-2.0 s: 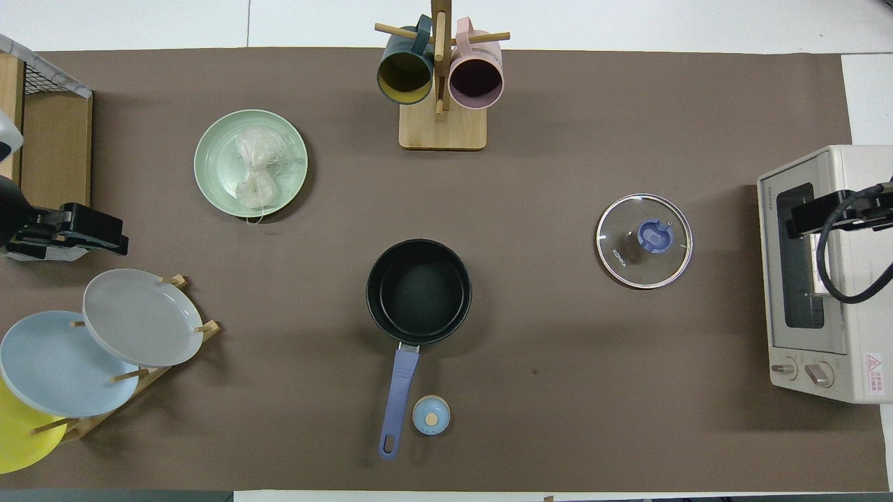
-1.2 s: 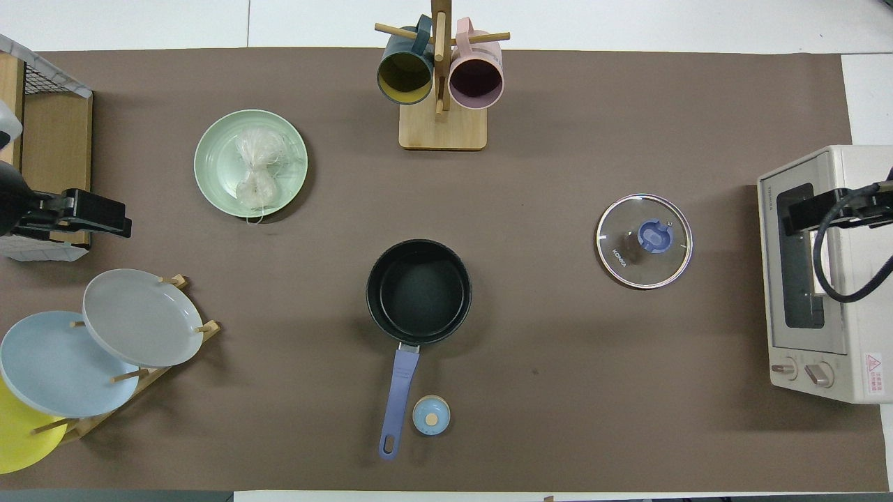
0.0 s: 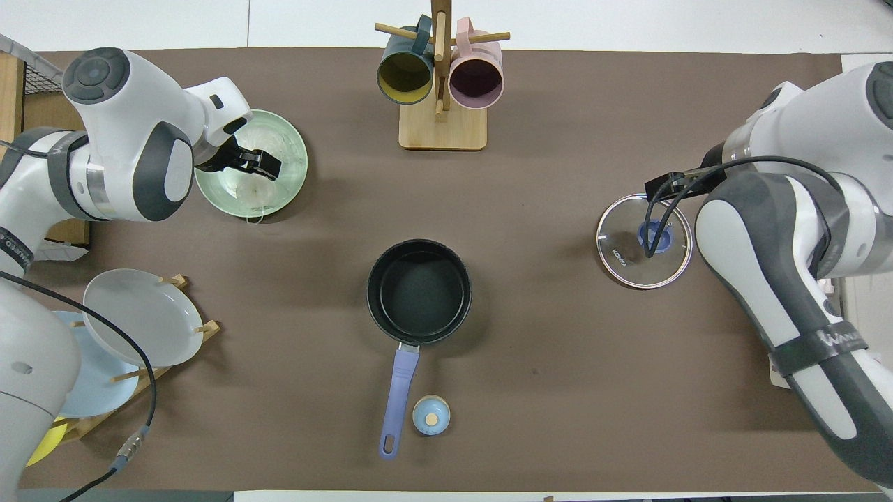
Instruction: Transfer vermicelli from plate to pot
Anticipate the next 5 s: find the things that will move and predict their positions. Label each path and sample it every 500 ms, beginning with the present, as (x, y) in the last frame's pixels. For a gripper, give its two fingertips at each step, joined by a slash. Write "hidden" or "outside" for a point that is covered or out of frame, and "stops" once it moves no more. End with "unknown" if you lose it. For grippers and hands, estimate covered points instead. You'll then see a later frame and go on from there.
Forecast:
white vermicelli bundle: (260, 167) (260, 167) (233, 153) (328, 226) (401, 281) (418, 290) stops
glass lid with blue knob: (643, 241) (643, 241) (643, 241) (643, 241) (643, 241) (643, 241) (645, 241) (642, 239) (637, 236) (598, 232) (473, 269)
robot's left gripper: (271, 171)/(224, 162) (266, 172)/(239, 165) (234, 157)/(221, 155) (278, 205)/(262, 207) (423, 295)/(408, 295) (419, 279)/(406, 280) (414, 274)/(378, 275) (259, 242)/(192, 243) (161, 229)/(91, 231) (128, 232)/(50, 234) (116, 227)/(38, 231)
robot's right gripper: (703, 194)/(649, 202) (705, 205)/(652, 217) (692, 215)/(641, 226) (667, 224)/(620, 235) (676, 220)/(627, 233) (676, 222)/(630, 234) (674, 224)/(634, 234) (672, 226)/(638, 234) (666, 223)/(632, 232) (584, 219)/(544, 225) (469, 277)/(427, 279)

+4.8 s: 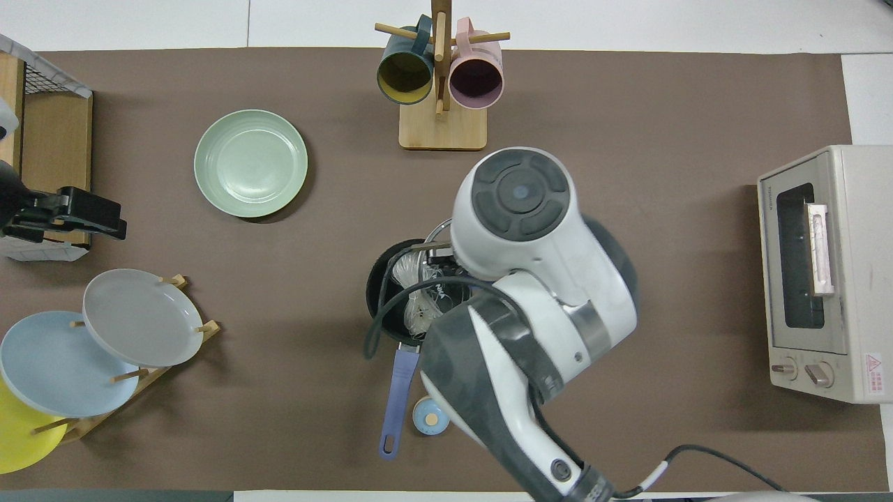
glass lid with blue knob: (473, 269) hidden hidden hidden hidden hidden hidden hidden (419, 290) stops
robot's right gripper: (501, 258)/(459, 261) (453, 289)/(413, 291) (450, 293)/(411, 295) (449, 292)/(411, 295) (444, 287)/(405, 290) (441, 286)/(402, 289) (436, 285)/(398, 289) (438, 282)/(400, 286) (436, 281)/(398, 285) (437, 280)/(395, 284) (449, 272)/(394, 276)

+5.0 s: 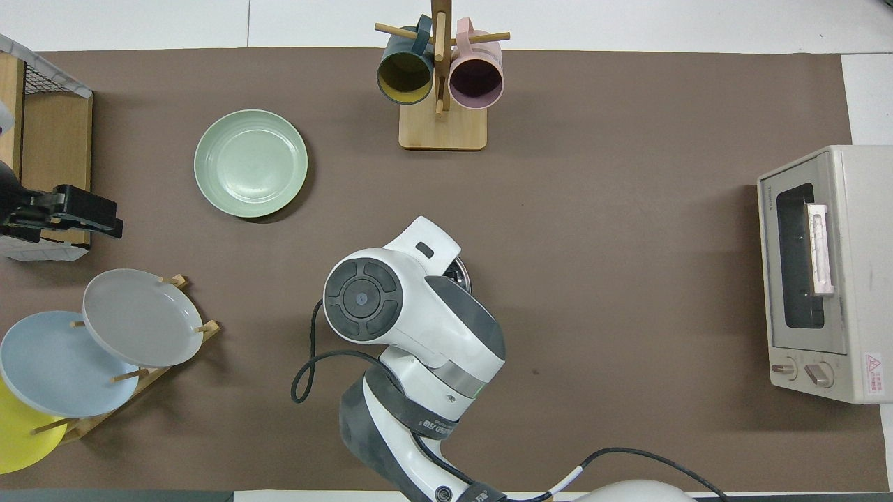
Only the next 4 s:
robot's right gripper: (450, 271)/(395, 274) (554, 244)/(489, 245) (767, 240)/(684, 242) (838, 240)/(760, 241) (832, 238)/(753, 241) (837, 239)/(758, 241) (846, 237)/(766, 238) (857, 230)/(775, 230) (847, 231)/(767, 231)

